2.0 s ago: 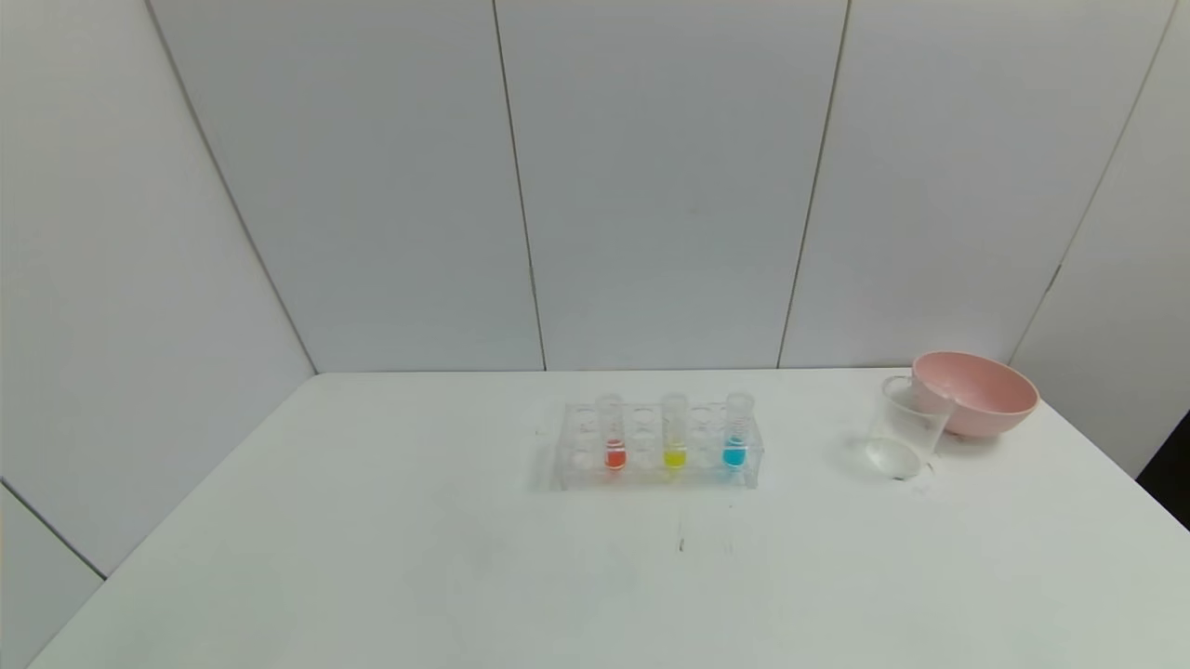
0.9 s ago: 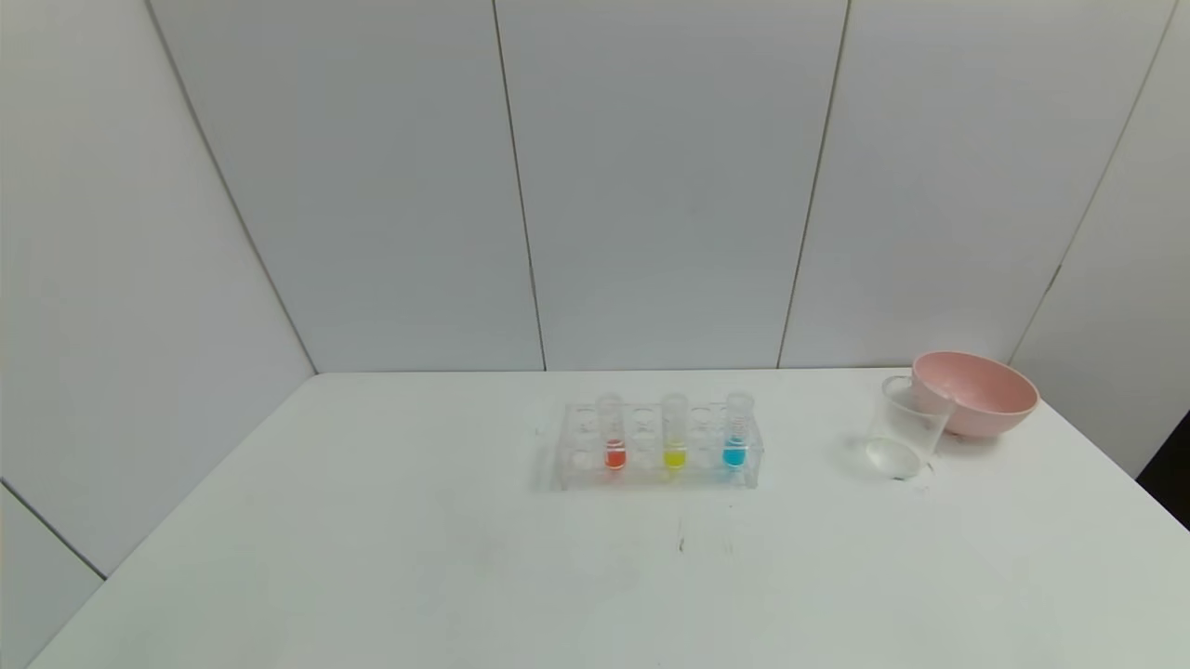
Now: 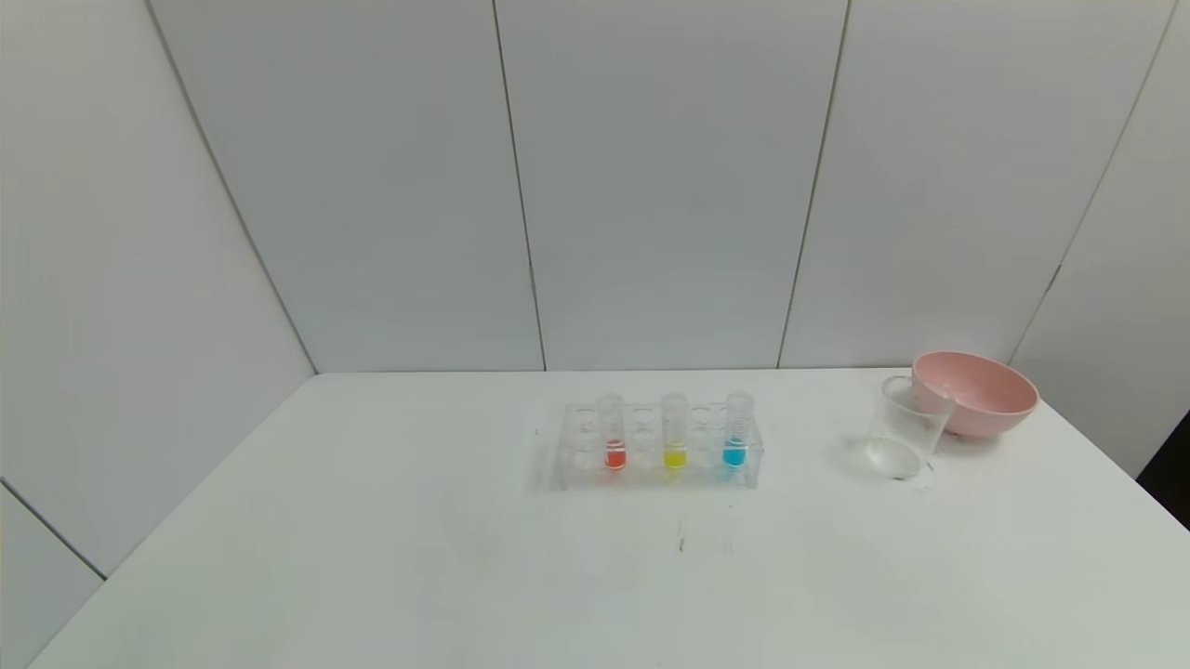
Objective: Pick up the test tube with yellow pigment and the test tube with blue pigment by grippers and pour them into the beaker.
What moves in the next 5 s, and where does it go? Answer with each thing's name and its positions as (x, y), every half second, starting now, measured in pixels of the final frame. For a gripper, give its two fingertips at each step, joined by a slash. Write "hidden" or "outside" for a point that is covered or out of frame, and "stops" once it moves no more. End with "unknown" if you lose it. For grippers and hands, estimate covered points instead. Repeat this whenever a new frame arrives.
robot's right gripper: outside (1128, 451)/outside (899, 384)/(1010, 386) (718, 428)/(826, 420) (660, 459)/(759, 449) (632, 458)/(725, 450) (628, 432)/(715, 428) (636, 412)/(716, 407) (635, 402)/(711, 398) (647, 402)/(701, 400) (660, 404)/(685, 402)

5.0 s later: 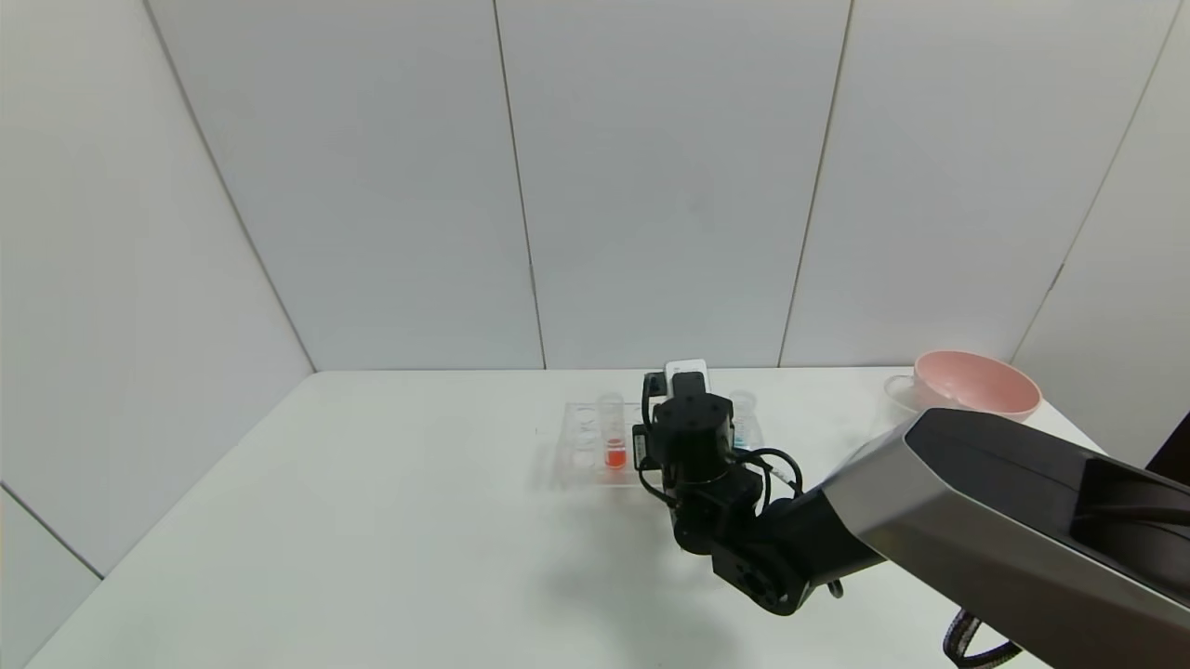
test tube with yellow pigment: hidden hidden hidden hidden (783, 381) (912, 385) (993, 365) (1021, 356) (1040, 349) (1022, 351) (1017, 354)
robot's right gripper: (660, 404)/(685, 402) (660, 383)/(686, 382) (664, 351)/(691, 349) (668, 344)/(696, 341) (741, 352)/(765, 343) (876, 366)/(892, 351) (948, 351)/(961, 336) (986, 330)/(998, 315) (1001, 350)/(1011, 332) (973, 357)/(981, 337) (966, 364)/(972, 343)

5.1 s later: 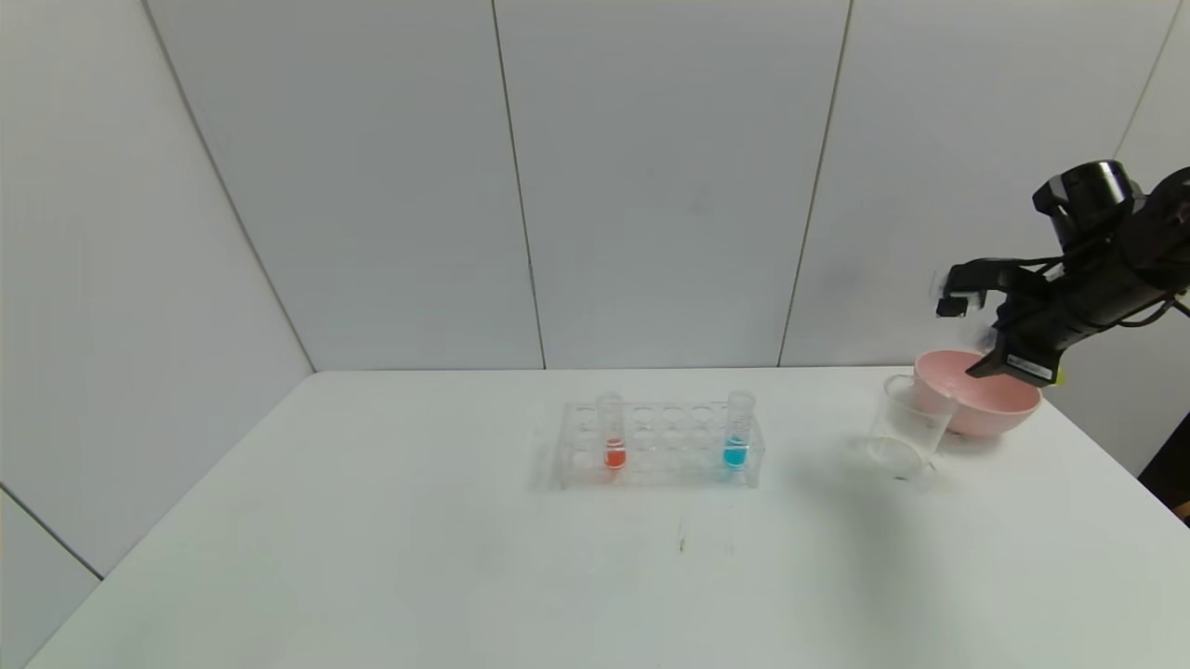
test tube with yellow pigment: (1015, 355) (1017, 360) (1019, 364) (1022, 367) (1030, 362) (1039, 357) (1034, 353) (977, 333) (925, 302) (932, 301) (986, 321)
robot's right gripper: (971, 368)/(977, 346) (977, 379)/(981, 356) (978, 383)/(981, 359) (988, 385)/(989, 361) (984, 385)/(984, 361) (995, 383)/(993, 358) (1009, 375)/(1004, 349) (950, 366)/(953, 342) (875, 295)/(889, 282) (884, 281)/(903, 273) (959, 282)/(982, 277)

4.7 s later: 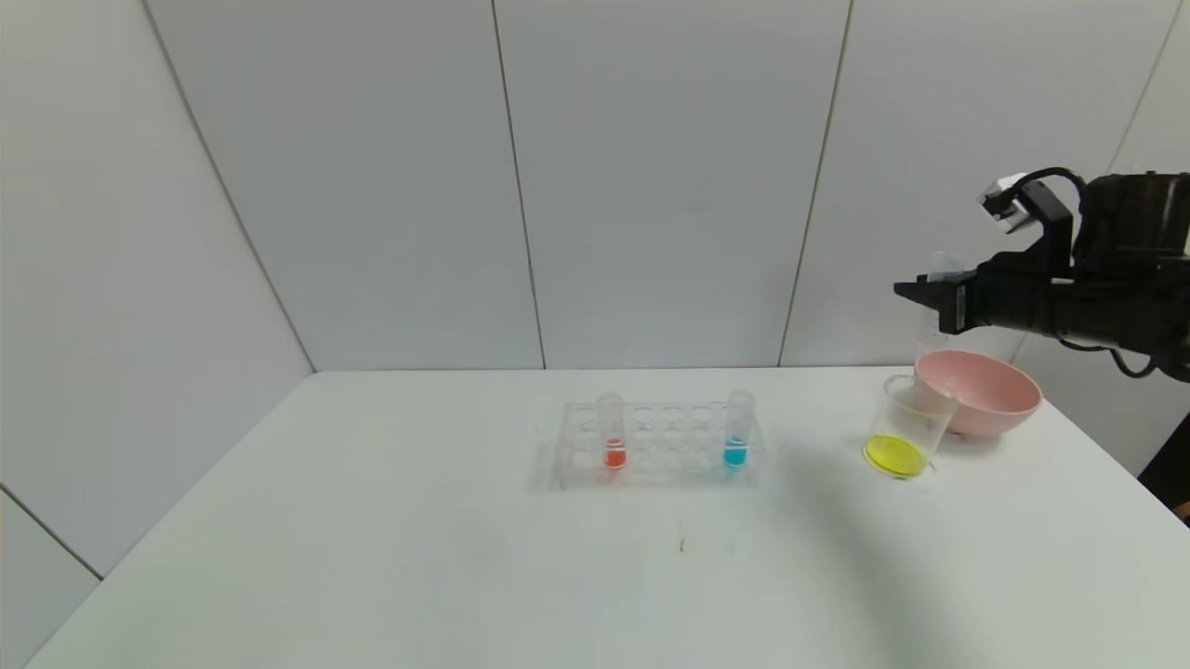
test tube with yellow pigment: (939, 305) (1005, 328) (1010, 336) (970, 351) (961, 378) (963, 385) hidden hidden (963, 388) stops
robot's right gripper: (903, 283)/(923, 277) (977, 301)/(1000, 298) (986, 308)/(1009, 307) (954, 310)/(975, 310) (929, 320)/(975, 318) (911, 287)/(972, 286) (858, 321)/(933, 325) (835, 400)/(933, 409) (776, 485)/(888, 484) (723, 506)/(827, 502) (703, 463)/(796, 456)

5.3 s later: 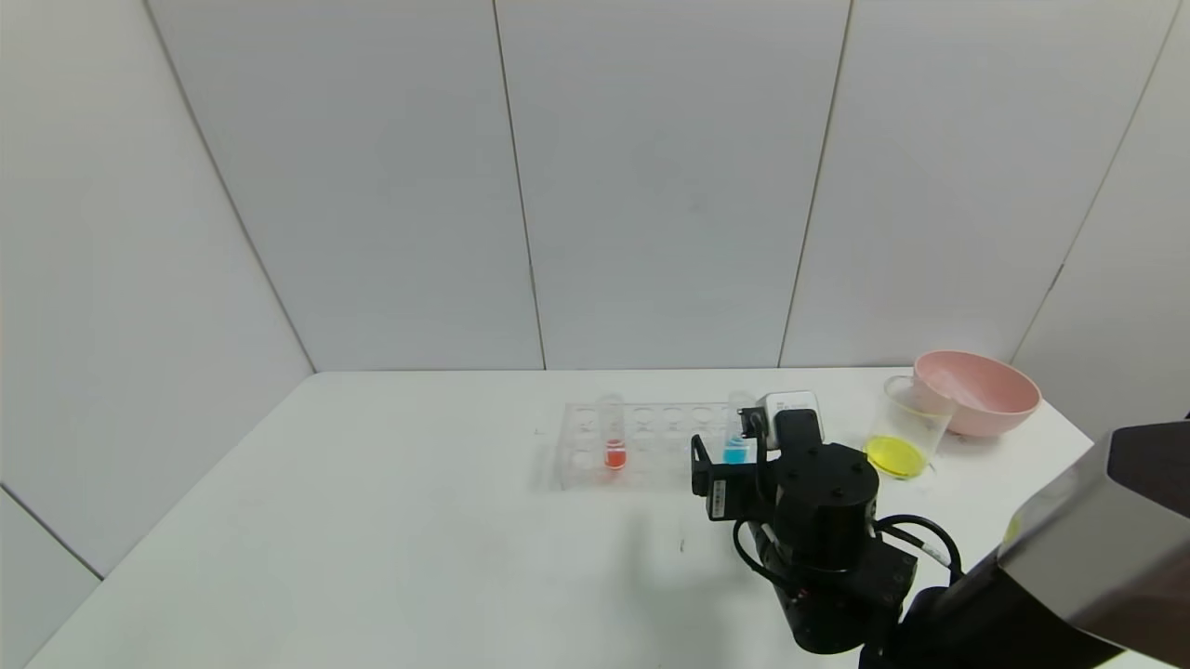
test tube with blue pigment: (736, 433) (736, 433) (736, 433) (736, 433) (736, 433) (736, 433) (738, 431) (749, 413) (760, 396) (780, 389) (814, 403)
robot's right gripper: (698, 437)/(786, 432) (700, 415)/(783, 413) (710, 413)/(790, 411) (705, 419)/(784, 415) (705, 417)/(783, 412) (726, 414)/(767, 411) (737, 414)/(758, 413) (745, 393)/(767, 391) (753, 365)/(777, 364) (755, 365)/(778, 363) (802, 390)/(820, 382)

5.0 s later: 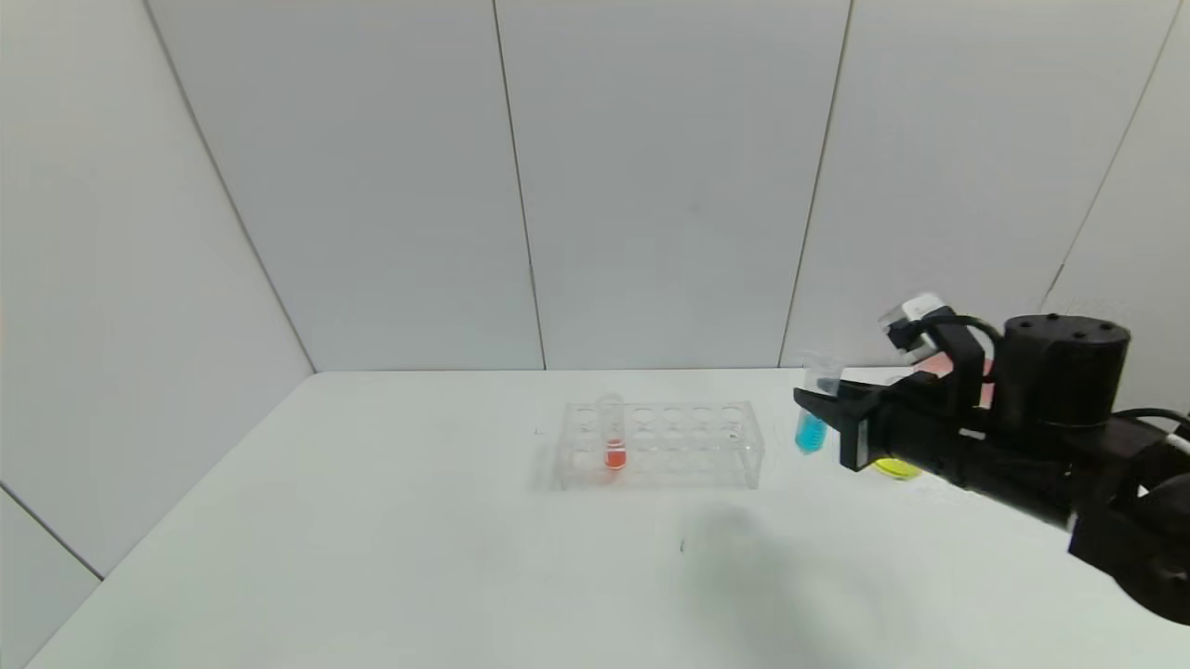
test tube with blue pigment: (814, 403) (945, 403) (995, 370) (1016, 359) (1019, 362) (1004, 370) (1000, 374) (1001, 376) (1003, 381) stops
robot's right gripper: (802, 390)/(820, 382) (942, 402)/(952, 388) (978, 358)/(988, 345) (993, 344)/(1002, 332) (994, 357)/(1002, 341) (973, 368)/(980, 350) (981, 375)/(986, 356) (979, 379)/(982, 360) (982, 384)/(983, 363) (990, 392)/(988, 371) (988, 397)/(985, 376)

